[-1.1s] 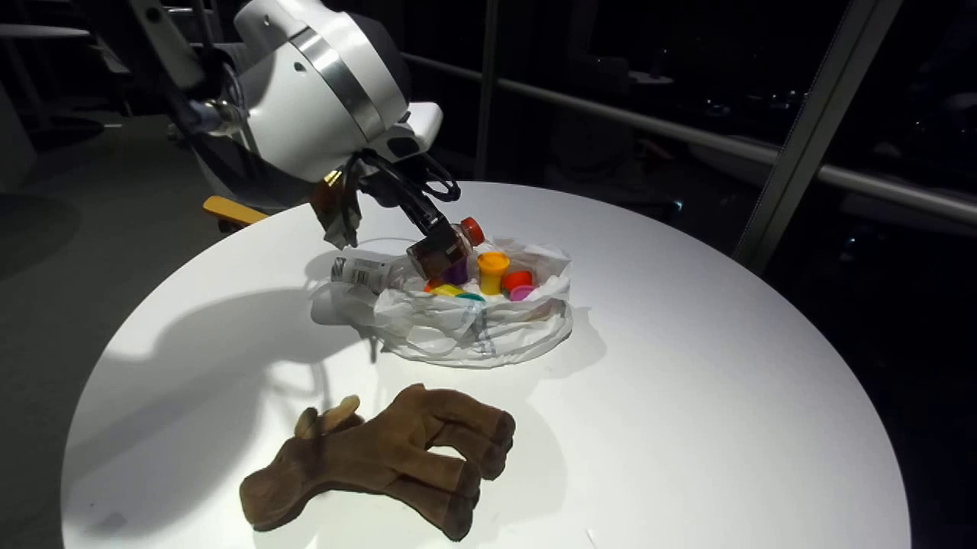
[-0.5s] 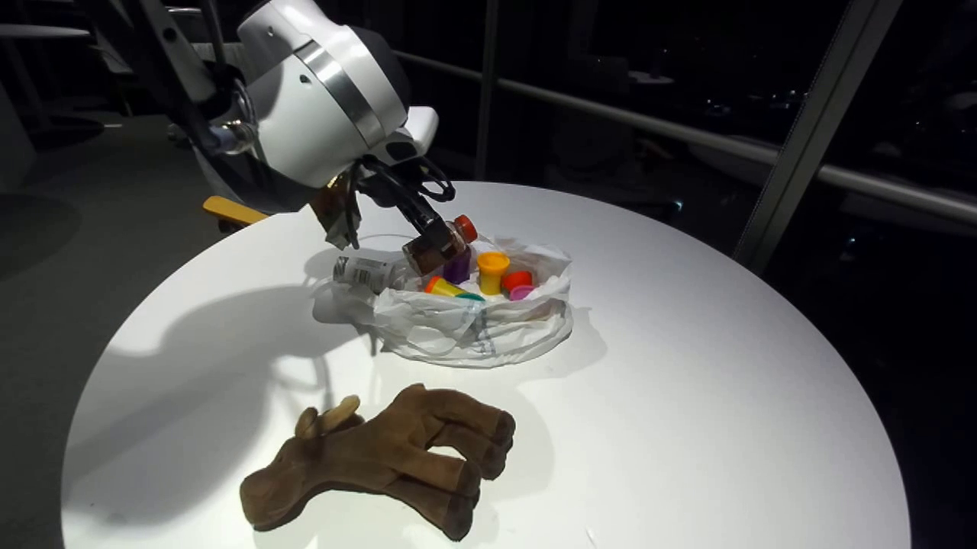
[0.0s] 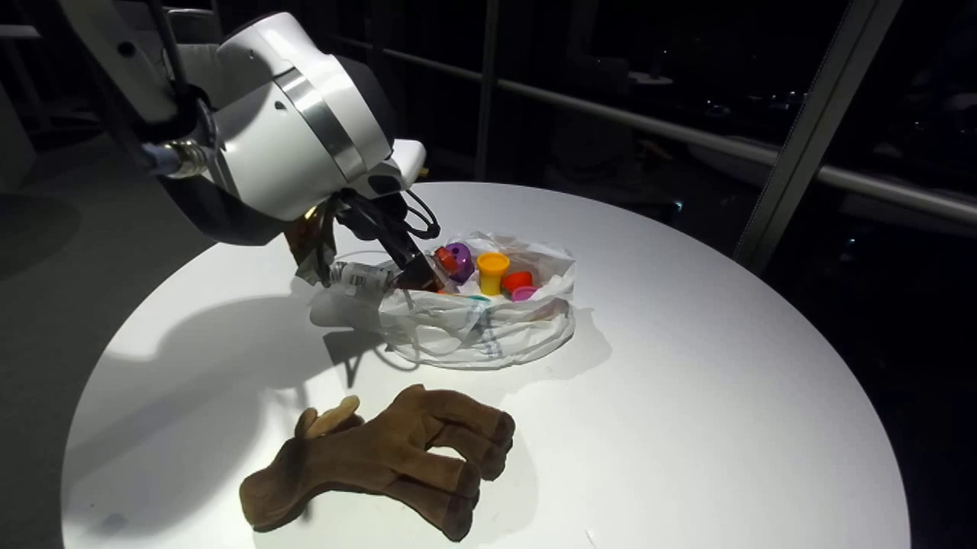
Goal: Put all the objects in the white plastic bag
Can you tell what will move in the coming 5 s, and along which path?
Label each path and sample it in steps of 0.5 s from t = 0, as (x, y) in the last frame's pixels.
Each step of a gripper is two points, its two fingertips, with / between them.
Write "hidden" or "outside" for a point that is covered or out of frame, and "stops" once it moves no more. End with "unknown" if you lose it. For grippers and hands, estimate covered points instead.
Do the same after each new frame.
spice bottle with red cap: (423, 270) (432, 282) (440, 294) (447, 303) stops
brown plush moose: (383, 459) (383, 459) (383, 459) (383, 459) (383, 459) (388, 457) (409, 444) (434, 367) (428, 219) (433, 190) (458, 250)
white bottle with barcode: (365, 279) (366, 287) (367, 295) (368, 302) (368, 302) hidden hidden (368, 302) stops
black robot gripper: (426, 282)/(417, 265) (410, 283)/(403, 263) (394, 283)/(388, 261) (370, 318)/(367, 291) (335, 466)/(334, 416) (362, 524)/(355, 443) (394, 475)/(388, 433) (415, 366)/(409, 343) (411, 221)/(401, 207) (416, 190)/(406, 178) (435, 265)/(440, 244)

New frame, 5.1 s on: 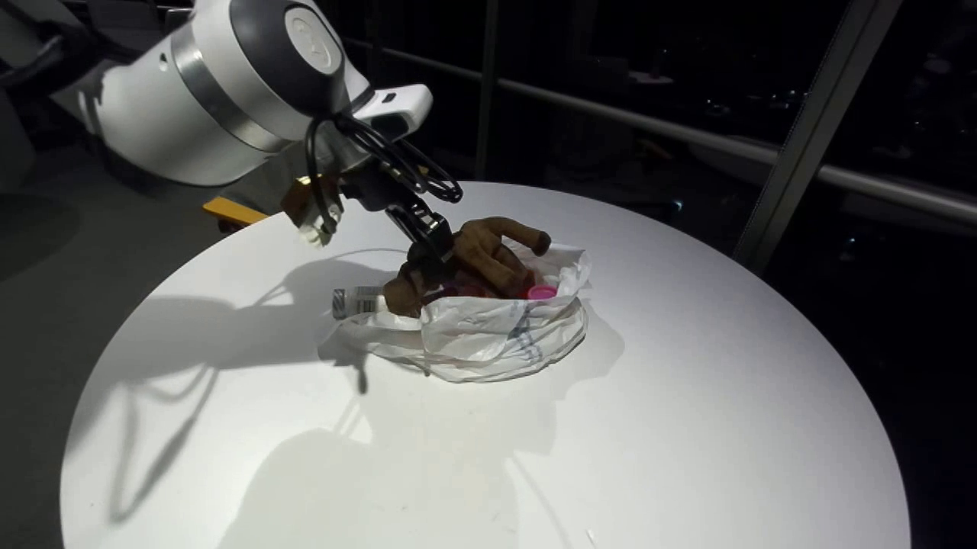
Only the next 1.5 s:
black robot gripper: (441, 290)/(450, 265) (434, 240)/(419, 219) (382, 176)/(347, 162) (302, 119)/(259, 114)

